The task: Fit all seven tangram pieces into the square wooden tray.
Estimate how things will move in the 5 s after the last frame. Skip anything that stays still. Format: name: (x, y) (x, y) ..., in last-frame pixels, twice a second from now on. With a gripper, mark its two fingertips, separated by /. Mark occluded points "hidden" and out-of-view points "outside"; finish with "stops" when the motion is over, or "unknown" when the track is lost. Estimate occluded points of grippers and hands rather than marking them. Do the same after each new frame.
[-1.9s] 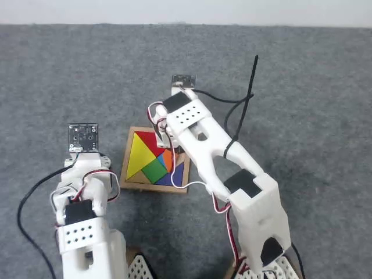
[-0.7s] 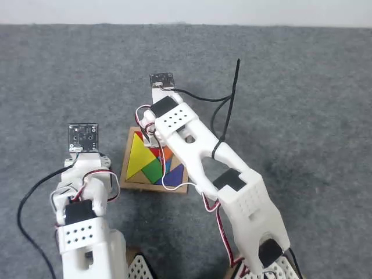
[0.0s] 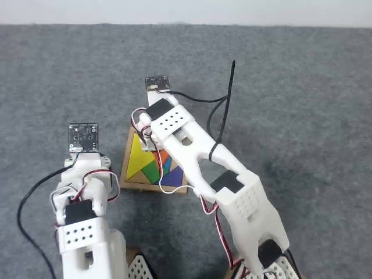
orange parallelogram tangram piece: (161, 156) (158, 159) (155, 163) (154, 161) (155, 161) (168, 153) (171, 151) (170, 151) (175, 153) (178, 153) (178, 153)
left gripper: (99, 157)/(103, 157) (95, 158)/(100, 158) (91, 158)/(96, 158) (91, 158)/(96, 158) (91, 158)/(96, 158) (91, 158)/(96, 158) (91, 158)/(96, 158) (91, 158)/(96, 158) (91, 158)/(96, 158) (91, 158)/(96, 158) (96, 159)/(101, 159)
right gripper: (163, 148)/(168, 148) (160, 148)/(165, 147) (157, 148)/(162, 146) (149, 142)/(153, 140) (147, 152)/(152, 151) (162, 145)/(167, 144) (164, 142)/(169, 142) (164, 142)/(169, 142) (168, 140)/(173, 140) (188, 132)/(193, 132) (217, 127)/(221, 126)

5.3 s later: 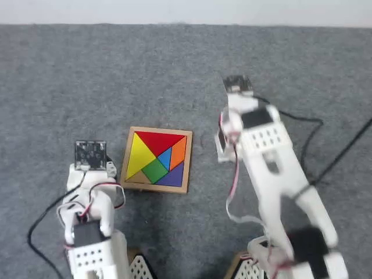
left gripper: (104, 160)/(109, 160) (106, 169)/(111, 169) (108, 178)/(113, 178) (110, 183)/(115, 183) stops
right gripper: (222, 135)/(227, 134) (229, 163)/(234, 162) (234, 179)/(239, 178) stops

